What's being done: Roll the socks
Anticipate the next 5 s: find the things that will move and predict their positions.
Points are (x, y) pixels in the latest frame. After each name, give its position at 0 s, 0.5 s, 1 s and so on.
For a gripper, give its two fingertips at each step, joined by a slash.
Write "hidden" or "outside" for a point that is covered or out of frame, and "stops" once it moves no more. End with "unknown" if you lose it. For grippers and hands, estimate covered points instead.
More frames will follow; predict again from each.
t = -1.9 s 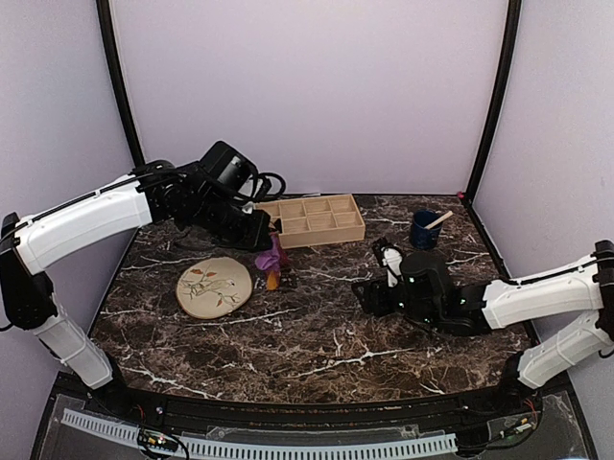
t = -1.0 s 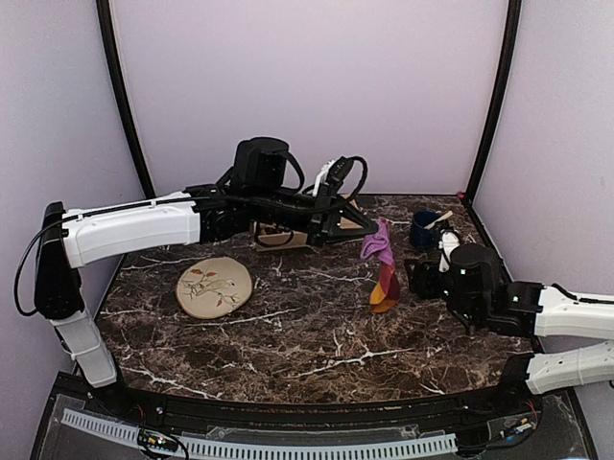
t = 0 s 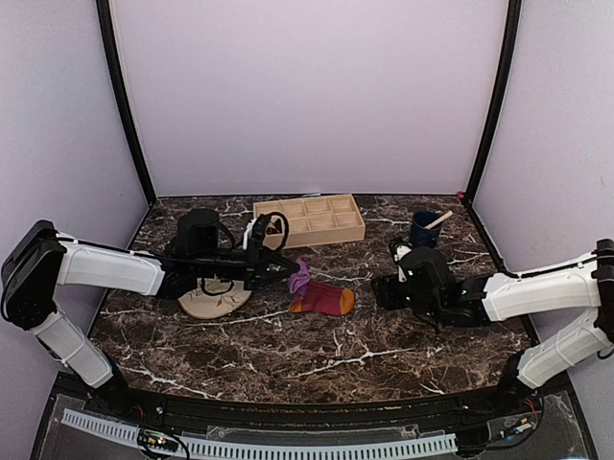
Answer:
purple, red and orange striped sock: (319, 295) (317, 301) (315, 300) (316, 301) (317, 301) (319, 301) (319, 300) (319, 300) (317, 301) (314, 303) (313, 308)
robot's left gripper: (297, 270)/(297, 270) (293, 294)/(293, 293) (300, 280)/(302, 278) (306, 280)/(309, 278) (314, 284)/(317, 281) (325, 290)/(330, 287) (318, 296)/(323, 293) (297, 303)/(302, 301) (294, 308)/(299, 306) (291, 311)/(297, 309) (292, 314)/(297, 312)
robot's right gripper: (372, 282)/(395, 279) (347, 284)/(369, 280) (339, 293)/(360, 289) (341, 294)/(362, 291) (347, 297)/(368, 293) (350, 292)/(371, 289) (357, 283)/(379, 280) (334, 283)/(355, 281) (312, 286)/(333, 286) (309, 288)/(330, 289) (321, 297)/(344, 293)

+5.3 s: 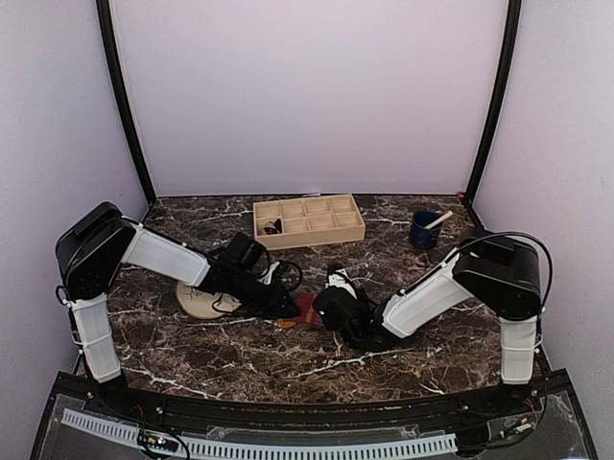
robot's left gripper: (293, 316)/(298, 314) (294, 318)/(299, 316) (294, 320)/(300, 318) (294, 321)/(299, 318) (294, 321)/(299, 319) (290, 323)/(296, 320) (289, 311)/(296, 306) (294, 280)/(303, 279) (293, 292)/(303, 292) (287, 302)/(296, 303) (282, 311)/(292, 312)
robot's right gripper: (327, 299)/(351, 293) (341, 298)/(366, 293) (350, 298)/(375, 294) (356, 297)/(381, 292) (363, 291)/(387, 285) (351, 281)/(378, 275) (329, 312)/(356, 305) (329, 330)/(355, 326) (332, 342)/(359, 338) (334, 325)/(359, 322) (331, 305)/(355, 301)

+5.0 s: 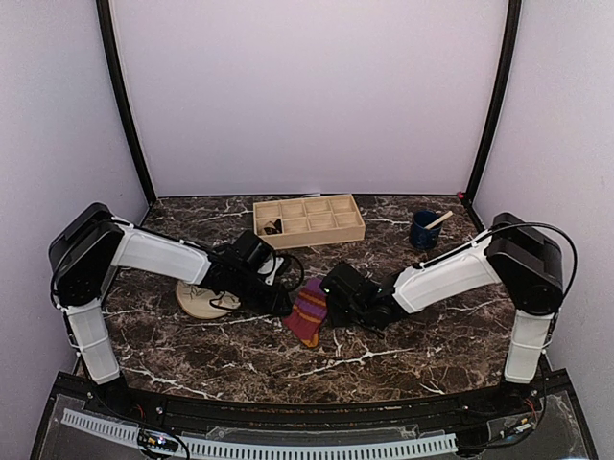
purple, red and orange striped sock: (308, 311) (306, 308) (304, 307) (303, 306) (302, 306) (302, 306) (302, 306) (302, 306) (300, 309) (297, 316) (297, 323)
robot's left gripper: (283, 310)/(292, 311) (271, 321)/(281, 322) (261, 306)/(272, 309) (250, 293)/(264, 299) (243, 291)/(258, 297) (240, 290)/(255, 296) (239, 290)/(254, 296) (238, 293)/(254, 298) (239, 291)/(254, 296) (250, 300)/(263, 306) (262, 315)/(272, 323)
robot's right gripper: (331, 306)/(356, 302) (323, 292)/(346, 287) (333, 294)/(355, 284) (315, 337)/(330, 311) (314, 351)/(323, 324) (313, 353)/(319, 324) (315, 345)/(318, 322) (314, 340)/(315, 326) (314, 335)/(314, 335) (301, 343)/(301, 343) (302, 353)/(302, 353)

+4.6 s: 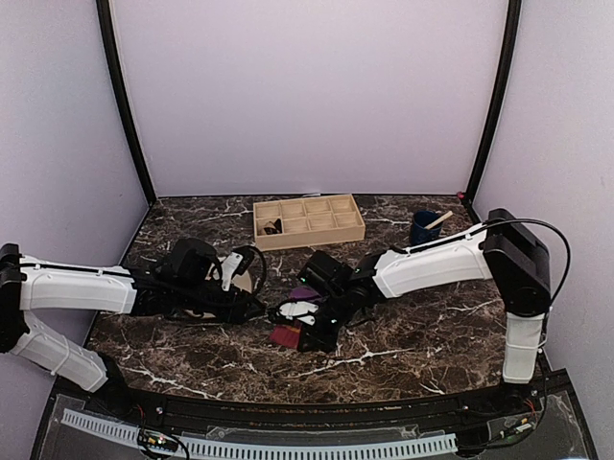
purple, red and orange striped sock: (296, 318) (298, 325) (298, 329) (299, 332) (301, 334) (302, 337) (303, 340) (302, 341) (300, 337) (295, 330) (287, 323)
robot's left gripper: (252, 303)/(265, 309) (266, 319)/(276, 328) (285, 344)/(291, 358) (289, 342)/(296, 357) (292, 345)/(297, 357) (295, 352)/(297, 359) (299, 361)/(300, 364) (302, 362)/(303, 363) (300, 357)/(301, 358) (294, 345)/(295, 345) (289, 345)/(289, 345)
robot's right gripper: (300, 349)/(300, 349) (303, 351)/(303, 351) (303, 348)/(303, 347) (304, 352)/(304, 352) (306, 354)/(306, 354) (309, 355)/(309, 355) (314, 355)/(314, 355) (317, 356)/(317, 356) (313, 348)/(315, 346) (310, 340)/(313, 336) (311, 328)/(316, 323)

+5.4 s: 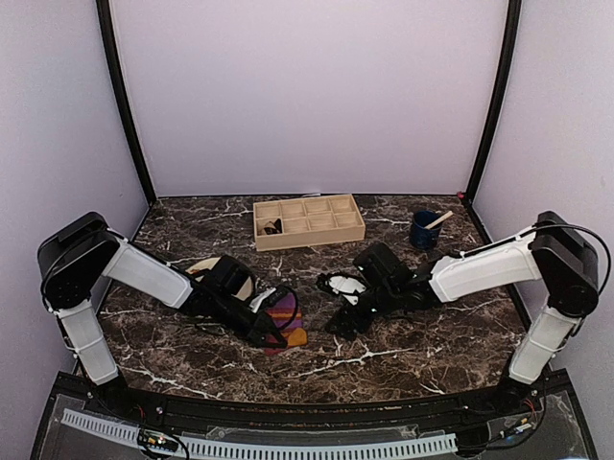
purple, red and orange striped sock: (284, 323) (281, 323) (278, 323) (275, 323) (273, 323) (272, 323) (271, 323) (268, 323) (272, 327) (281, 338) (289, 345)
robot's left gripper: (284, 345)/(284, 345) (280, 345)/(281, 345) (276, 345)/(277, 345) (273, 344)/(274, 344) (272, 346)/(272, 346) (271, 347)/(271, 347) (270, 348)/(270, 347) (265, 342)/(269, 340) (255, 321)/(261, 320) (258, 329)/(263, 329) (268, 342)/(272, 347)
robot's right gripper: (326, 330)/(343, 307) (319, 305)/(343, 279) (300, 333)/(310, 309) (298, 360)/(300, 335) (288, 356)/(287, 337) (284, 351)/(283, 337) (285, 344)/(285, 342) (284, 342)/(284, 341) (287, 350)/(288, 349) (297, 365)/(297, 364) (304, 364)/(304, 364)

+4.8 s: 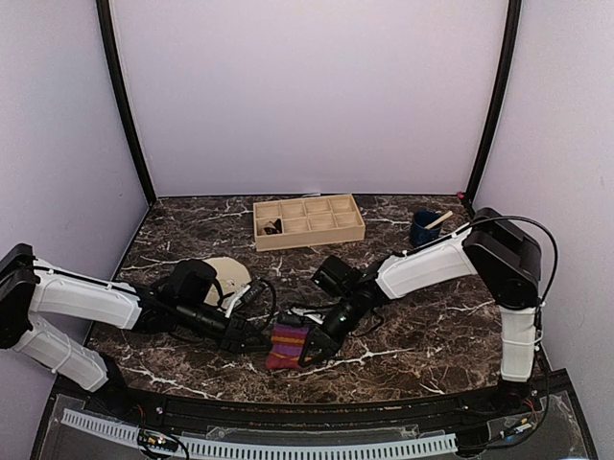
purple, red and orange striped sock: (288, 345) (292, 346) (294, 346) (294, 347) (295, 348) (297, 349) (299, 348) (300, 347) (302, 344) (305, 341) (308, 338)
robot's left gripper: (266, 343)/(271, 346) (280, 353)/(286, 363) (282, 357)/(287, 369) (287, 359)/(290, 369) (291, 366)/(293, 374) (295, 371)/(295, 373) (290, 361)/(291, 362) (291, 362)/(292, 363) (291, 361)/(292, 362) (292, 360)/(292, 361) (295, 355)/(295, 355)
robot's right gripper: (301, 365)/(302, 365) (306, 364)/(306, 364) (307, 365)/(307, 365) (308, 366)/(308, 366) (309, 366)/(310, 366) (311, 367)/(311, 367) (311, 368)/(311, 368) (313, 367)/(314, 367) (316, 363)/(319, 362) (326, 354)/(330, 353) (324, 346)/(330, 338)

